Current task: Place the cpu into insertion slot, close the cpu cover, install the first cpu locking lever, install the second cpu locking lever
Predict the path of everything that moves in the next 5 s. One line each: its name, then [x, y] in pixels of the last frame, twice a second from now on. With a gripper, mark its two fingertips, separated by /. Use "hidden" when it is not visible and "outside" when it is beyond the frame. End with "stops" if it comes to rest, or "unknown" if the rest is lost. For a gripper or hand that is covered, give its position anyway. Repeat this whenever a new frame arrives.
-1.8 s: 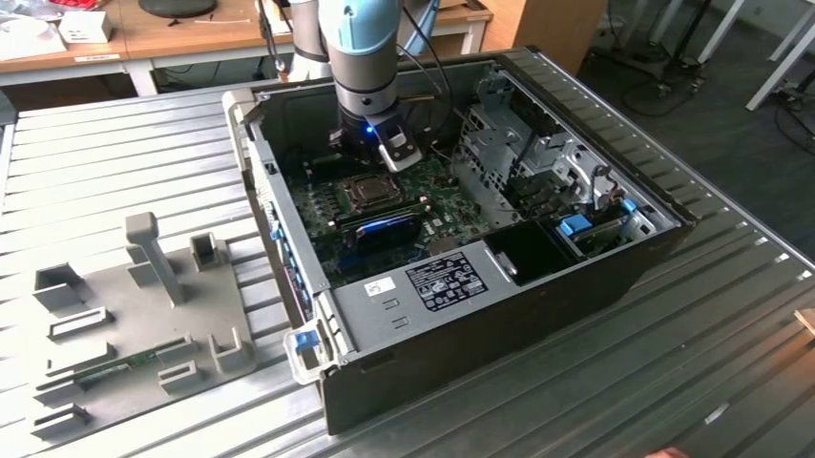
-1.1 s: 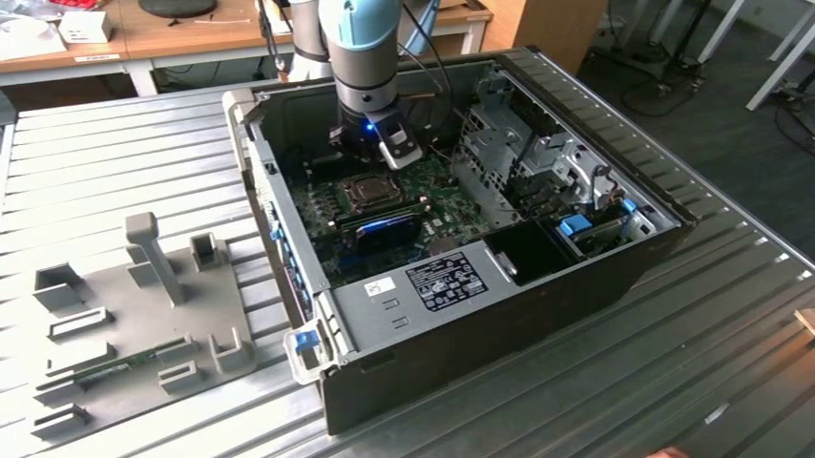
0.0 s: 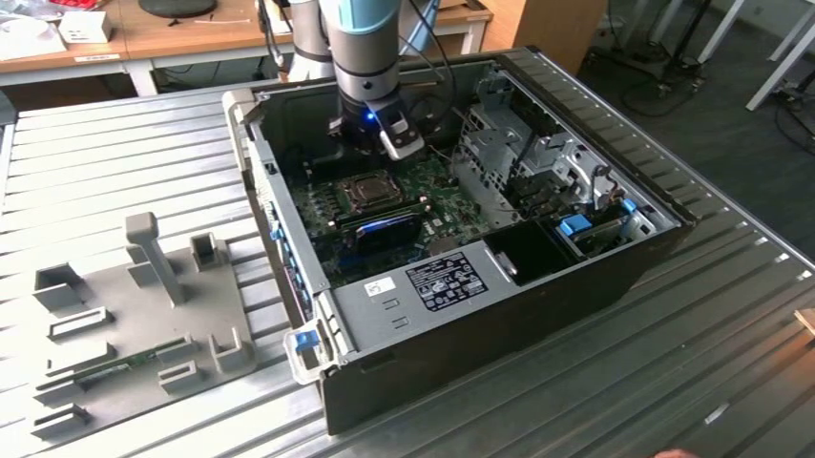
gripper: [376, 157]/[376, 157] [375, 159]/[374, 159] [370, 165]/[370, 165] [366, 170]/[366, 170] [366, 170]/[366, 170] [365, 170]/[365, 170] [363, 171]/[363, 171] [363, 171]/[363, 171] [365, 171]/[365, 171] stops

